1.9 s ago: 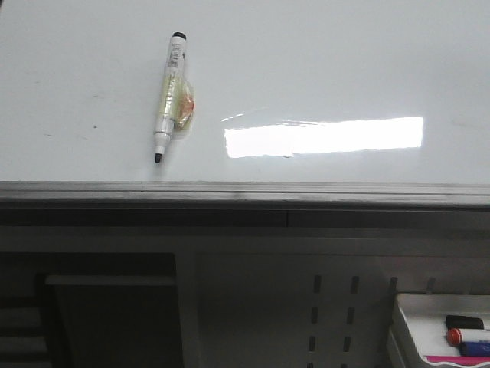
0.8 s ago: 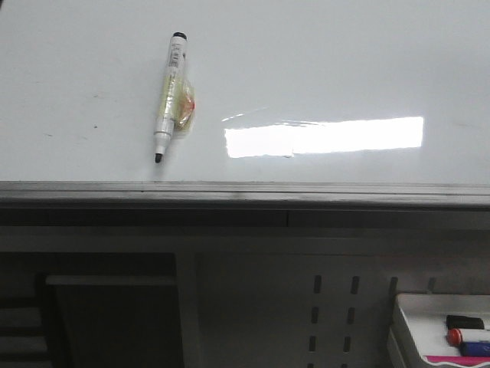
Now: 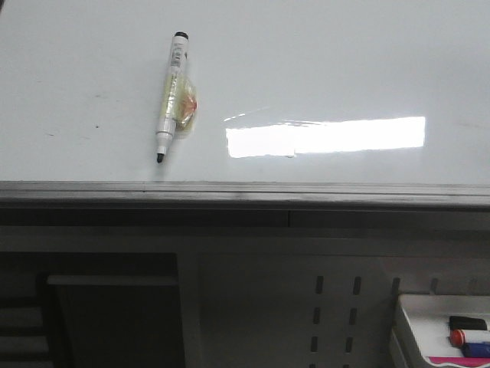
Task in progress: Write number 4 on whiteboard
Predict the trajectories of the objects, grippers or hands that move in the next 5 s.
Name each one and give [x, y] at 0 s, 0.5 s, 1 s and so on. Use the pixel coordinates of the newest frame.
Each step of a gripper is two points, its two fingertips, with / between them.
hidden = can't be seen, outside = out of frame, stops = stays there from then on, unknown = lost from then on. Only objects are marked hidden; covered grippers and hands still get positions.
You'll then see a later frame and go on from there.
white marker with taped red magnet: [171, 97] [171, 97] [171, 97] [171, 97] [173, 97] [182, 102] [196, 133] [248, 124] [260, 116] [281, 122] [297, 121]
left gripper: outside outside [58, 78]/[17, 92] [137, 90]/[94, 100] [192, 120]/[154, 124] [184, 133]/[159, 126] [167, 179]/[157, 144] [208, 175]/[205, 130] [220, 167]/[218, 124] [243, 168]/[241, 123] [246, 119]/[237, 65]
right gripper: outside outside outside outside outside outside [435, 112]/[452, 83] [303, 78]/[323, 60] [278, 94]/[300, 75] [279, 130]/[296, 99] [287, 140]/[300, 106]

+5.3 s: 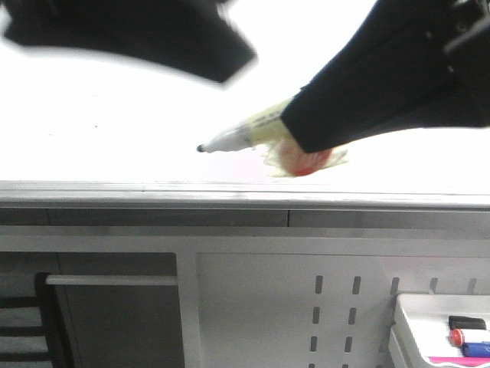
white marker with taped red magnet: [305, 117] [332, 59] [325, 9] [329, 30] [287, 75] [323, 82] [382, 33] [389, 14] [355, 46] [349, 106] [342, 101]
right gripper: [294, 135]/[305, 103] [327, 68]/[335, 49] [323, 11]/[329, 0] [325, 29]/[333, 16] [283, 75]/[291, 61] [318, 80]/[327, 66] [382, 32]/[390, 26] [390, 13]/[398, 7] [350, 45]/[359, 31] [341, 105]/[352, 90] [339, 100]/[349, 89]

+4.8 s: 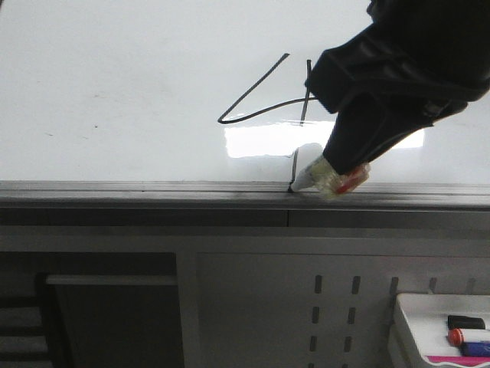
white marker with taped red magnet: [341, 164] [345, 6] [300, 14] [289, 35] [286, 72] [273, 70] [266, 65] [259, 60] [188, 35] [161, 41] [178, 44]
left gripper: outside outside [152, 27]/[138, 0] [246, 124]/[230, 60] [250, 166]/[234, 101] [254, 173]/[226, 99] [250, 166]/[221, 98] [247, 158]/[216, 96] [212, 84]/[185, 87] [178, 103]/[157, 107] [205, 98]/[184, 104]
right gripper: [332, 165]/[343, 148] [348, 3]/[357, 0] [315, 19]/[318, 0] [307, 42]/[309, 10] [306, 89]/[301, 46] [291, 87]/[288, 42] outside outside outside outside outside

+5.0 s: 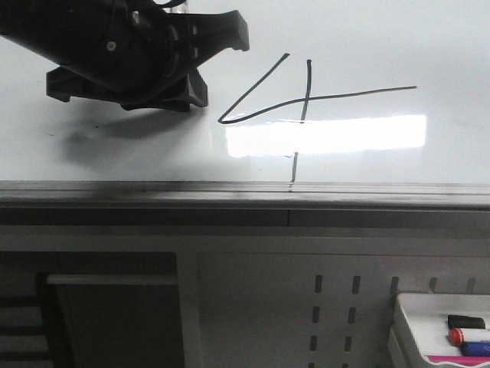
white marker with taped red magnet: [178, 44] [180, 47] [181, 55] [182, 66] [181, 76] [177, 130] [176, 164] stops
left gripper: [205, 98]/[184, 104] [206, 101]/[184, 107] [206, 102]/[185, 108] [208, 101]/[184, 109] [221, 99]/[180, 111] [239, 94]/[170, 110] [242, 93]/[167, 109] [231, 95]/[171, 107] [231, 85]/[170, 99] [206, 13]/[132, 37] outside

